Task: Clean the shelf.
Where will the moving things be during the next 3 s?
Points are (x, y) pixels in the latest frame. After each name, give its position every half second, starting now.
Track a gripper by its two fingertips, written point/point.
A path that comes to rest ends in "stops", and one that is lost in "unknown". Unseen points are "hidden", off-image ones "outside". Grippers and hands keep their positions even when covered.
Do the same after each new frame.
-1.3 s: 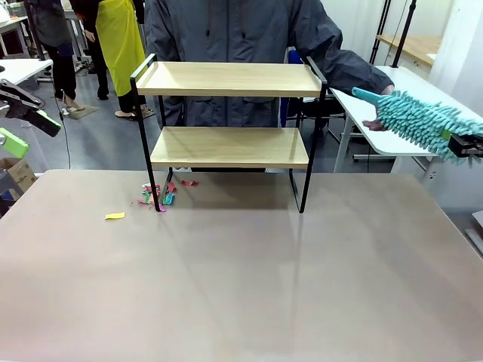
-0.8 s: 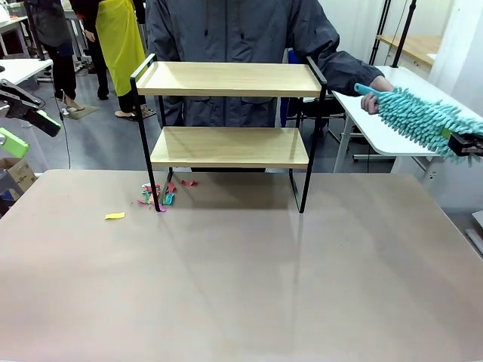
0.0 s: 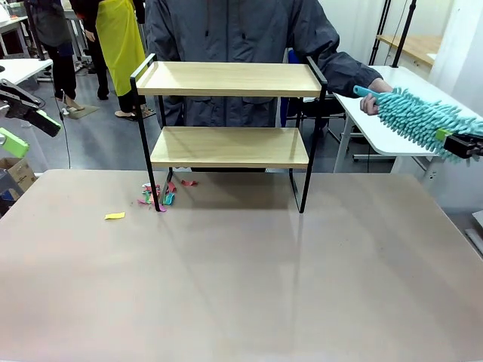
robot's right gripper: (467, 130)/(437, 135) (480, 113)/(458, 106) outside outside stops

